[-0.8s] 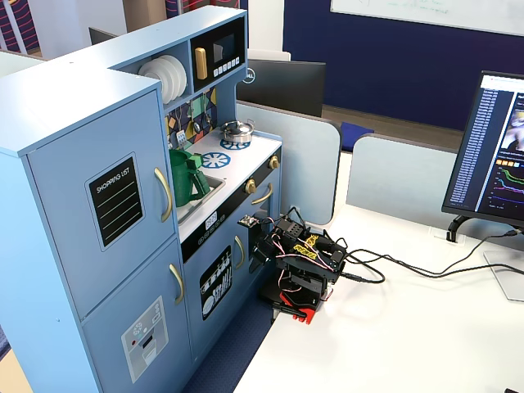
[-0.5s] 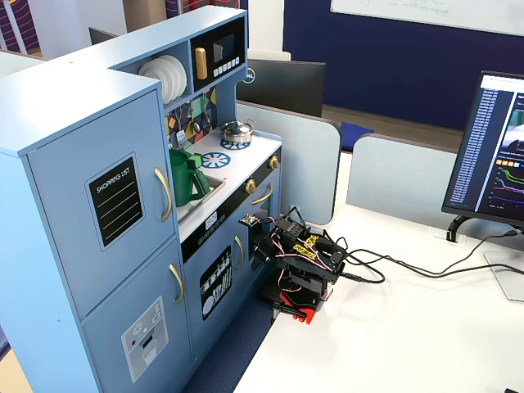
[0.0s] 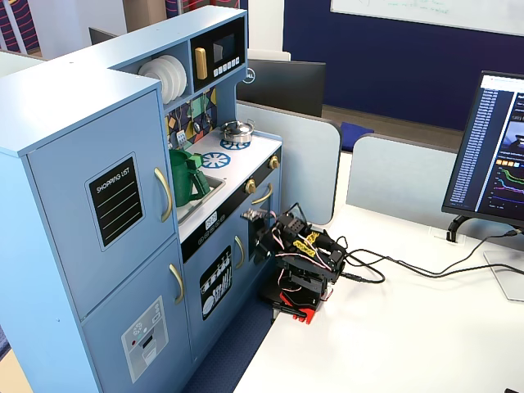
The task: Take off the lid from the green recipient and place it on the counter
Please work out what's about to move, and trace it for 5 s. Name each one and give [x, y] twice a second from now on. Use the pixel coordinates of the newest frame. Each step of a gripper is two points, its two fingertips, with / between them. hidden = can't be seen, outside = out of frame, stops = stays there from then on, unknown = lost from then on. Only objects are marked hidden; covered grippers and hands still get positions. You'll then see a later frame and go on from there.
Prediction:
green lid: [180, 159] [180, 159] [180, 159] [180, 159] [180, 159] [180, 155] [184, 149] [213, 137] [230, 146] [228, 159] [229, 161]
black gripper: [255, 264]/[258, 262] [213, 191]/[224, 180] [199, 181]/[211, 166] [186, 172]/[200, 155] [181, 170]/[194, 154] [183, 163]/[193, 152] [190, 154]/[197, 148] [219, 144]/[228, 137] [235, 151]/[246, 147] [234, 163]/[245, 158] [230, 166]/[249, 158]

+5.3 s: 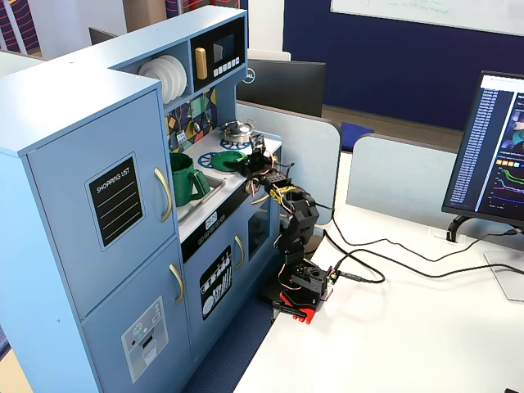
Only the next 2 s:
black gripper: [224, 164]/[252, 155] [244, 195]/[252, 188] [244, 257]/[250, 261] [251, 273]/[254, 271] [251, 272]/[254, 269]

